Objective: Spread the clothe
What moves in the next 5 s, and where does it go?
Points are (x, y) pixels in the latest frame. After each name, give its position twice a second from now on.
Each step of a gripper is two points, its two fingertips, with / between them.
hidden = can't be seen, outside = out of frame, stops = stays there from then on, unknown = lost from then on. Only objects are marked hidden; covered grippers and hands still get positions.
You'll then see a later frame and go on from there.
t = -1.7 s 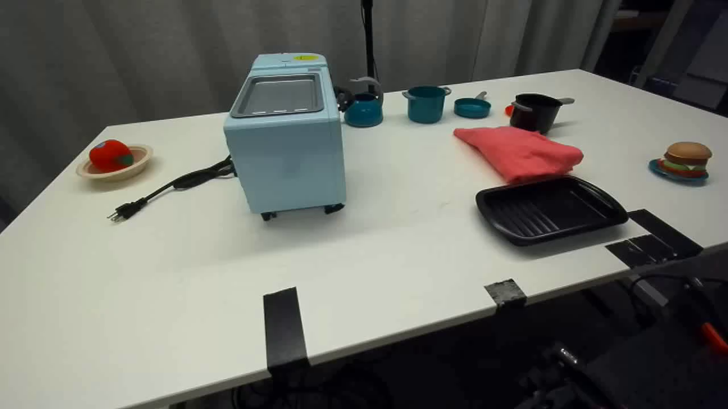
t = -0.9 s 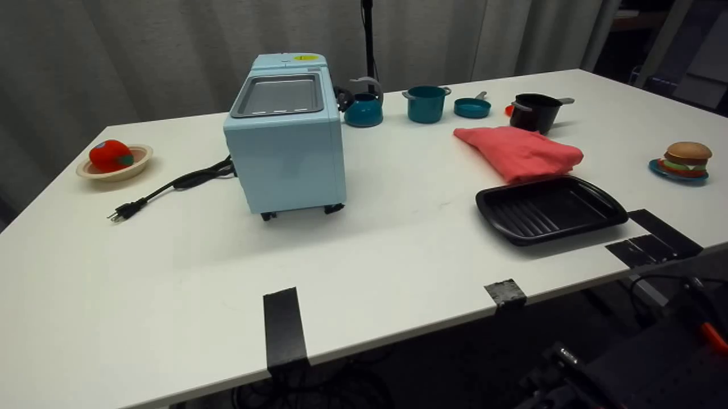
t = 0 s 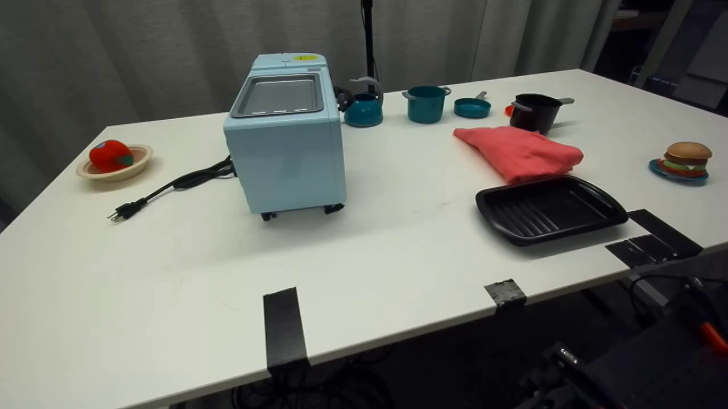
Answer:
gripper: outside outside outside (597, 37)/(554, 40) (593, 62)/(551, 66) (593, 61)/(551, 65) (614, 79)/(571, 79) (610, 115)/(571, 112) (572, 137)/(538, 134) (567, 152)/(533, 150) (563, 158)/(541, 156)

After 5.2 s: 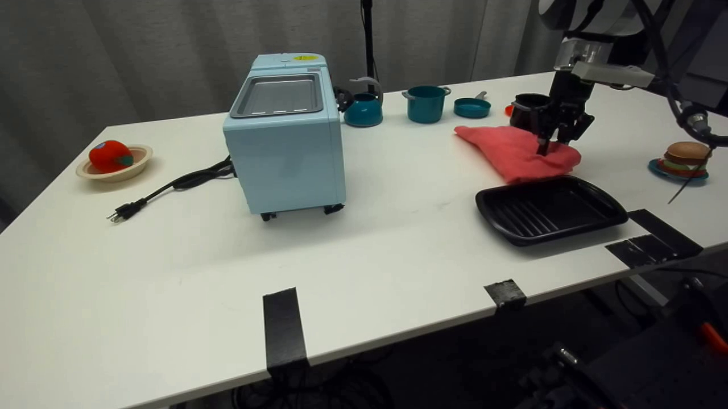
red T-shirt: (521, 152) (522, 147) (511, 137) (491, 141) (481, 153) stops
gripper: (557, 158)/(543, 157) (549, 132)/(547, 132) (505, 98)/(503, 98) (458, 113)/(456, 114) (459, 115)/(448, 127) (495, 94)/(470, 107) (525, 101)/(493, 104) (519, 127)/(483, 125) (511, 139)/(484, 136) (496, 139)/(492, 138) (466, 115)/(465, 115)

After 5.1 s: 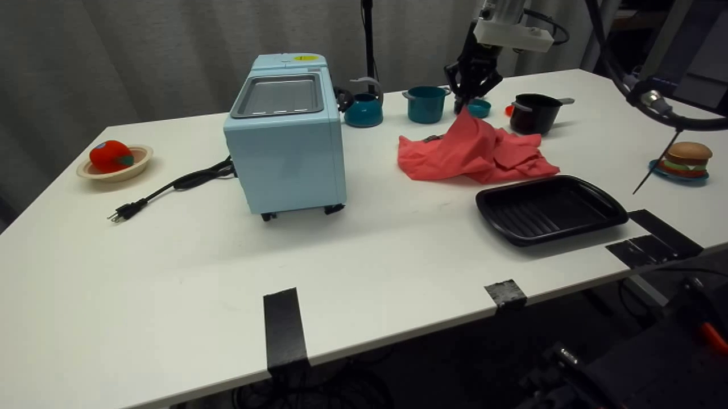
red T-shirt: (477, 151) (470, 153) (466, 161) stops
gripper: (460, 113)/(459, 113) (425, 124)/(424, 124) (426, 140)/(413, 142) (461, 112)/(431, 116) (511, 84)/(477, 89) (529, 107)/(495, 112) (530, 132)/(496, 134) (528, 153)/(495, 156) (522, 165)/(496, 167) (513, 164)/(506, 165) (519, 156)/(515, 157)

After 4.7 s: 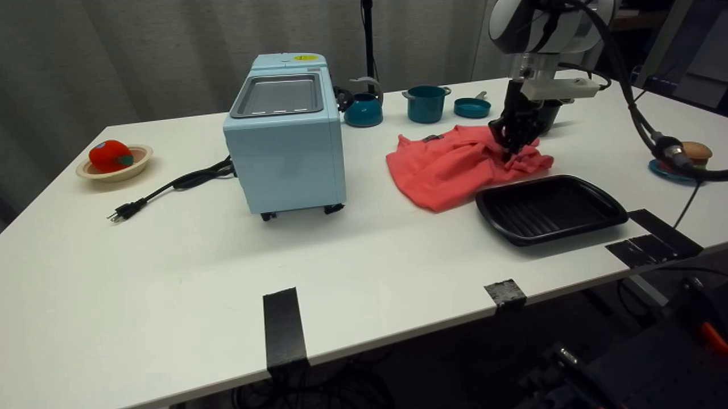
red T-shirt: (464, 165) (473, 165) (479, 166) (479, 166) (479, 166) (479, 166) (480, 165) (505, 169) (534, 174) (539, 185) (539, 185)
gripper: (512, 163)/(508, 163) (533, 148)/(528, 148) (564, 141)/(546, 145) (573, 141)/(537, 150) (559, 146)/(524, 155) (545, 161)/(524, 167) (533, 159)/(531, 160) (560, 146)/(558, 146) (654, 173)/(652, 174) (708, 185)/(689, 199) (641, 136)/(603, 152)

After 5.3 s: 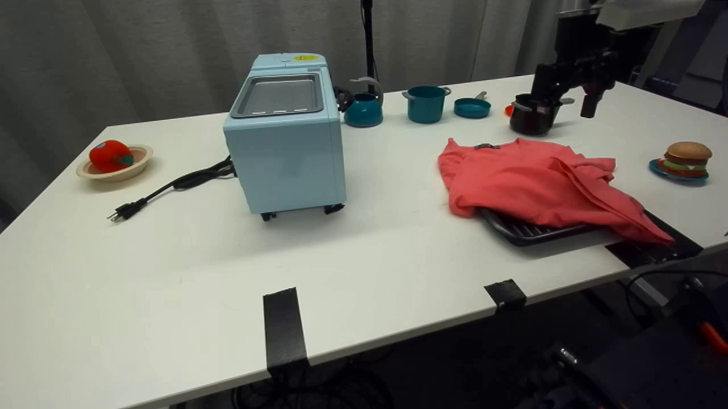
gripper: (588, 117)/(550, 128) (527, 113)/(492, 119) (509, 141)/(476, 147) (496, 151)/(465, 157) (491, 157)/(461, 164) (483, 164)/(465, 168) (476, 165)/(470, 166) (486, 160)/(462, 165) (492, 164)/(463, 169) (483, 168)/(471, 170) (478, 157)/(477, 158)

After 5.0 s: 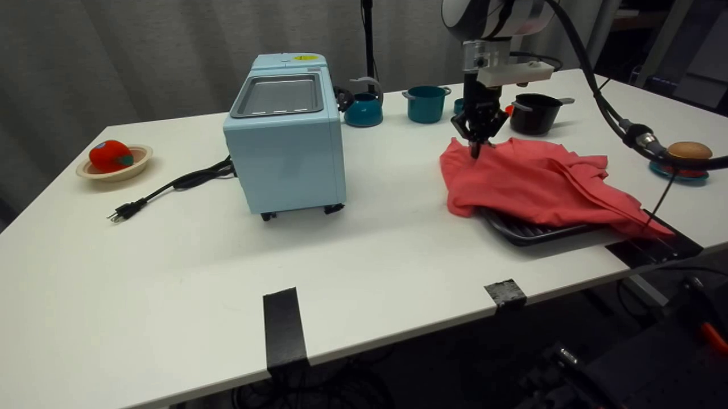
red T-shirt: (537, 184) (537, 184) (539, 186) (540, 189) (537, 196) (532, 206) (527, 216) stops
gripper: (478, 157)/(477, 158) (496, 153)/(495, 154) (512, 174)/(511, 174) (505, 194)/(504, 194) (496, 200)/(494, 200) (500, 199)/(493, 198) (541, 143)/(506, 138) (605, 69)/(558, 67) (640, 28)/(587, 26) (644, 21)/(591, 19) (644, 20)/(591, 19)

